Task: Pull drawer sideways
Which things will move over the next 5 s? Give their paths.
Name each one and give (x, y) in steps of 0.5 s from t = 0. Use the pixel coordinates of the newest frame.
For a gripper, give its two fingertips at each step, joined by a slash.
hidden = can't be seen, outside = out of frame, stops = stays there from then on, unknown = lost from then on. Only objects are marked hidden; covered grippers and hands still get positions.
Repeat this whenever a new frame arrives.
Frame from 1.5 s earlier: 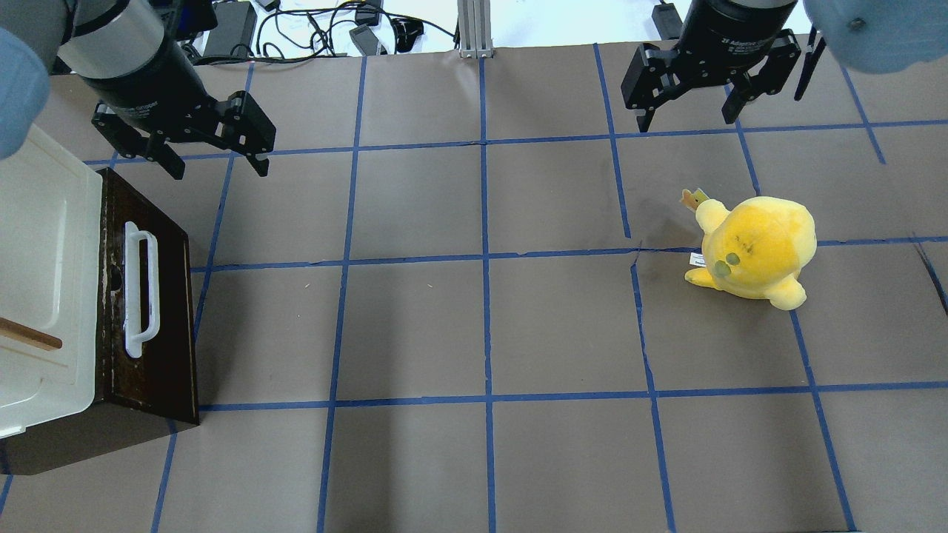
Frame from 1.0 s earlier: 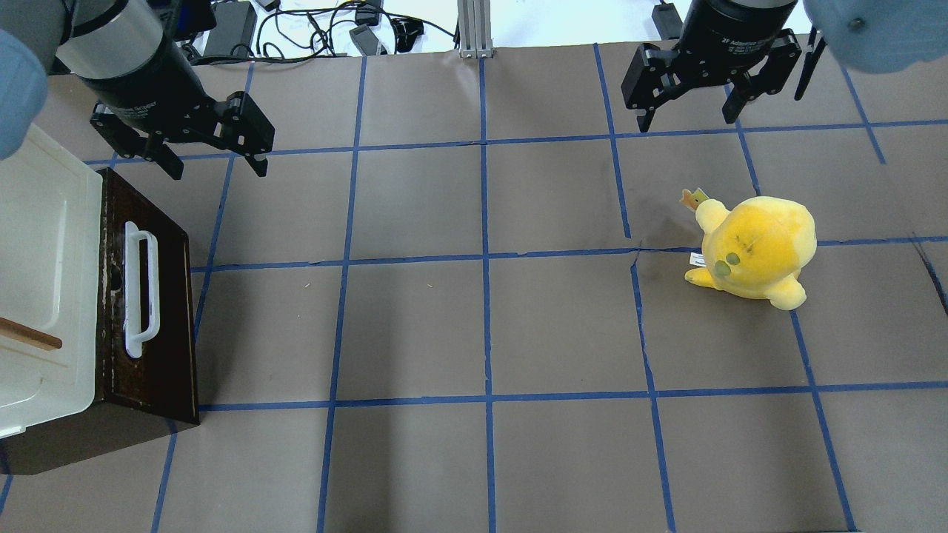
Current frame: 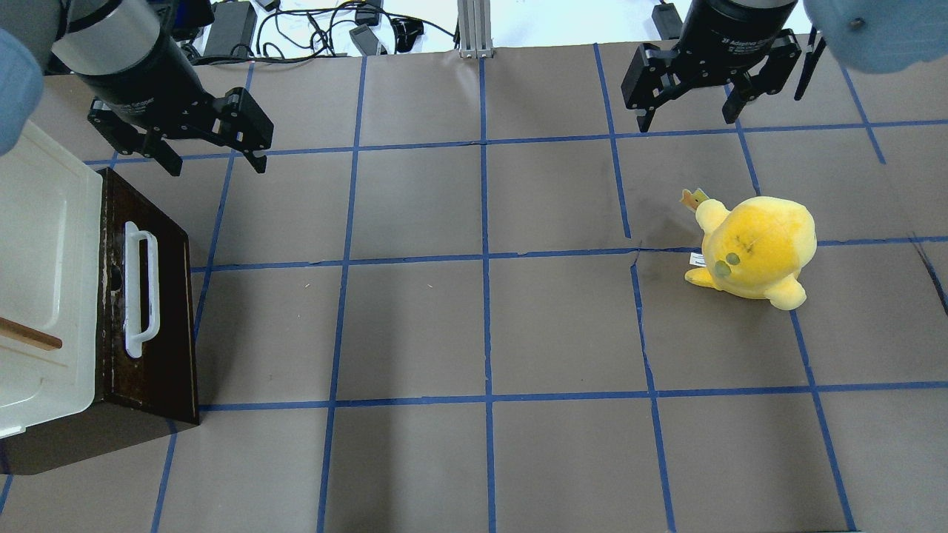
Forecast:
robot's left gripper: (184, 171)/(261, 167) (181, 169)/(259, 165) (190, 182)/(264, 176) (182, 204)/(255, 205) (162, 210)/(232, 218) (155, 227)/(220, 237) (156, 236)/(206, 244) (139, 241)/(194, 249) (139, 256)/(192, 262) (143, 260)/(191, 265) (143, 265)/(186, 270)

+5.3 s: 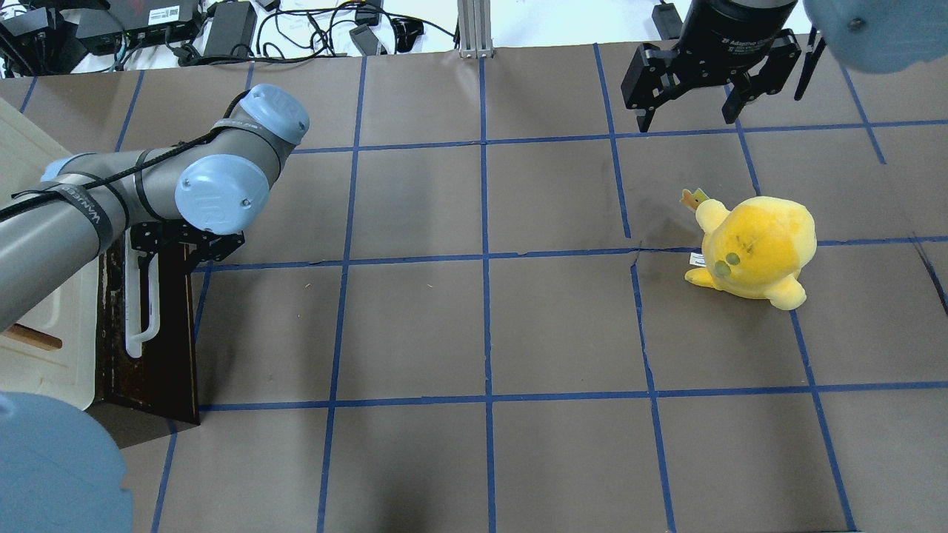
robot's left gripper: (142, 265)/(185, 270) (142, 268)/(176, 272) (141, 269)/(173, 273) (144, 271)/(165, 273) (148, 271)/(159, 272) (145, 269)/(157, 270) (145, 269)/(156, 271) (148, 269)/(159, 270) (151, 269)/(163, 271) stops

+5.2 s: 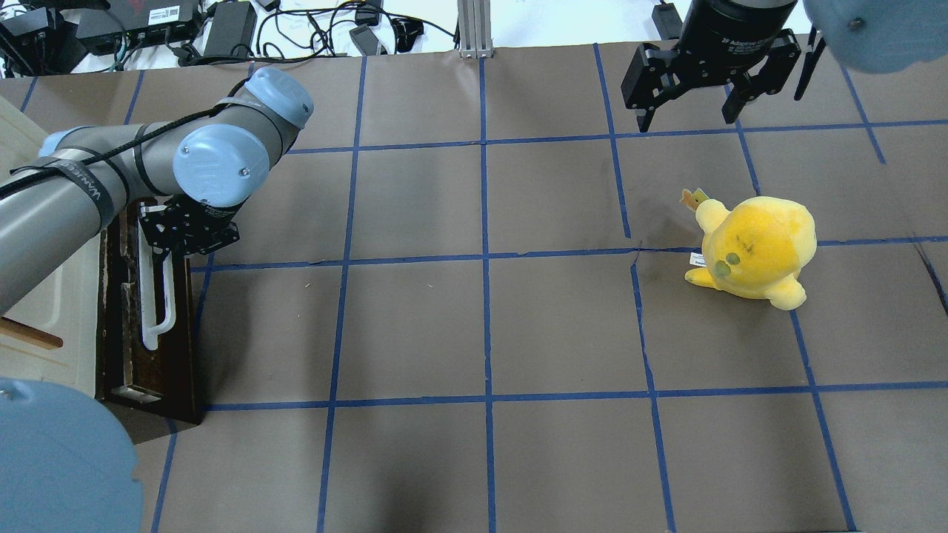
brown wooden drawer with white handle: (101, 301) (108, 300) (116, 297) (122, 295) (125, 293) (123, 293) (118, 297) (122, 299) (126, 299) (131, 299) (143, 298)
robot's left gripper: (157, 263)/(169, 265) (166, 264)/(177, 265) (173, 260)/(184, 262) (180, 257)/(191, 259) (186, 252)/(196, 254) (181, 252)/(192, 254) (176, 257)/(187, 259) (180, 260)/(191, 262) (186, 261)/(196, 263) (195, 262)/(205, 264) (206, 262)/(217, 264)

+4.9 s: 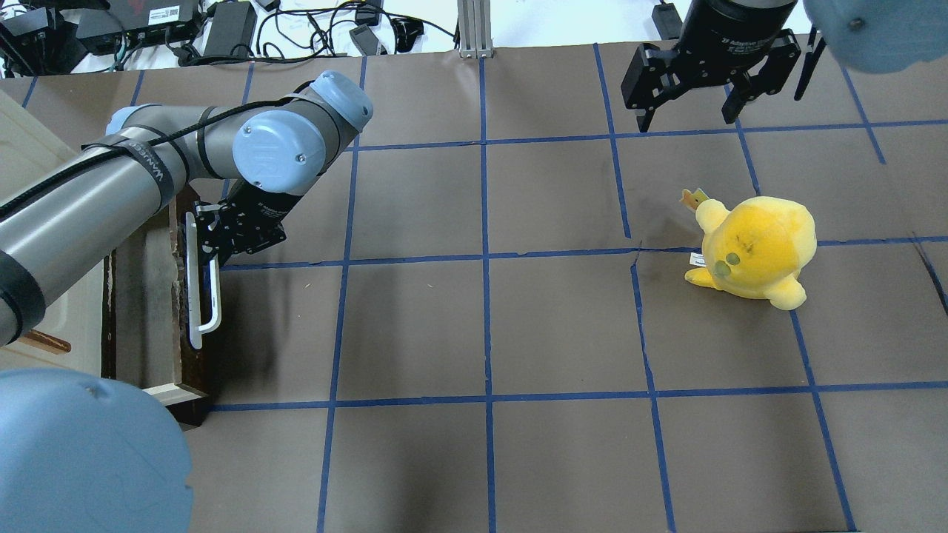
brown wooden drawer with white handle: (142, 298) (146, 298) (149, 296) (154, 293) (162, 289) (170, 287) (174, 286) stops
robot's left gripper: (204, 262)/(214, 264) (207, 259)/(218, 260) (212, 256)/(222, 258) (216, 253)/(227, 255) (225, 251)/(235, 252) (233, 248)/(242, 250) (240, 246)/(249, 247) (242, 244)/(253, 246) (226, 232)/(271, 238) (219, 182)/(286, 189) (188, 137)/(270, 129)

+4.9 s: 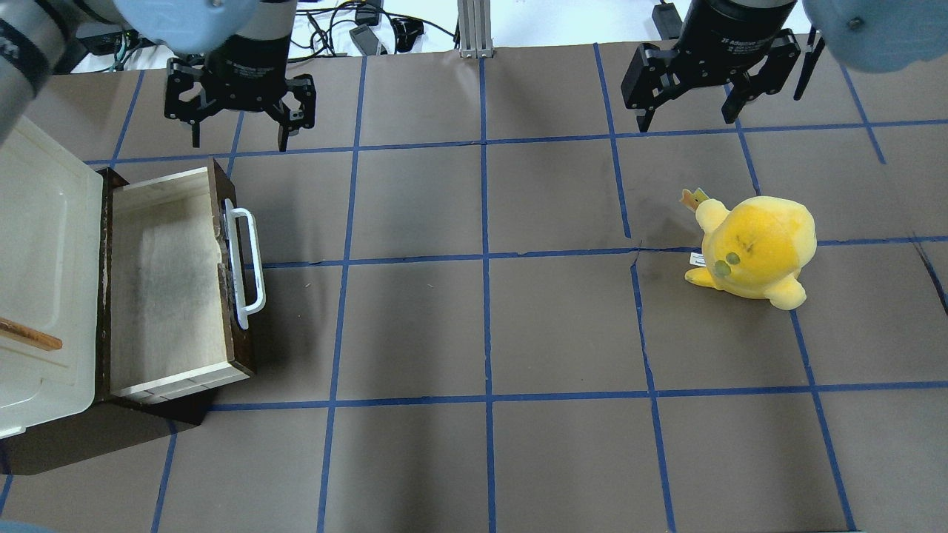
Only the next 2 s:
robot's left gripper: (193, 140)/(273, 138) (182, 142)/(265, 128) (148, 149)/(228, 138) (180, 166)/(256, 155) (186, 168)/(264, 162)

